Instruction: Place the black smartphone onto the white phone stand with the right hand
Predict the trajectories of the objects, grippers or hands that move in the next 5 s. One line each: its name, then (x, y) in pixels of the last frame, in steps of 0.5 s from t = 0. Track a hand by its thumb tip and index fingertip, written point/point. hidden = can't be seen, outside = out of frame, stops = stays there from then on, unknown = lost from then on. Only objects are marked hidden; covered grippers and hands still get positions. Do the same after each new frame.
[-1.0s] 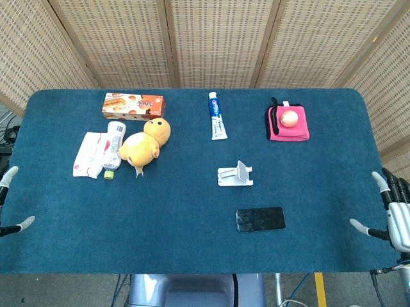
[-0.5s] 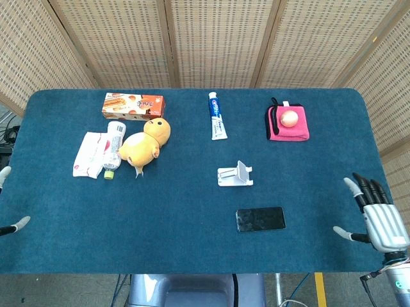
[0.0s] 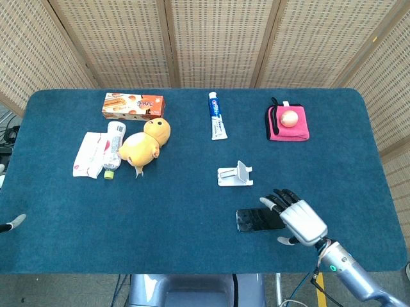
black smartphone: (261, 219) (261, 219) (261, 219) (261, 220) (261, 220) (261, 210) (261, 189) (254, 170) (241, 164) stops
left hand: (25, 215)/(3, 165) (24, 214)/(2, 164) (24, 214)/(2, 163) (24, 214)/(2, 163) (24, 215)/(4, 164) (26, 216)/(6, 165) (28, 216)/(9, 166) (29, 215)/(12, 164) (30, 213)/(14, 163) stops
right hand: (278, 239)/(260, 199) (259, 235)/(242, 203) (250, 235)/(234, 205) (250, 235)/(236, 206) (250, 234)/(239, 206) (250, 224)/(243, 194) (249, 201)/(247, 170) (243, 178)/(244, 149) (231, 173)/(231, 144) stops

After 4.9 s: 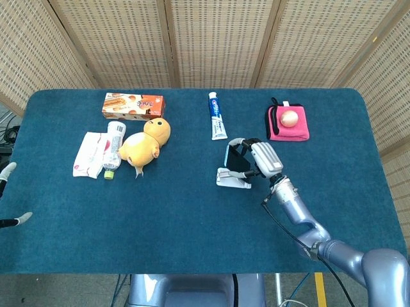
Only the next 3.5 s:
right hand: (229, 173)/(229, 143) (234, 177)/(236, 148) (234, 177)/(237, 148) (234, 174)/(238, 144) (231, 176)/(234, 147) (231, 180)/(233, 146) (241, 184)/(244, 139) (272, 192)/(274, 145)

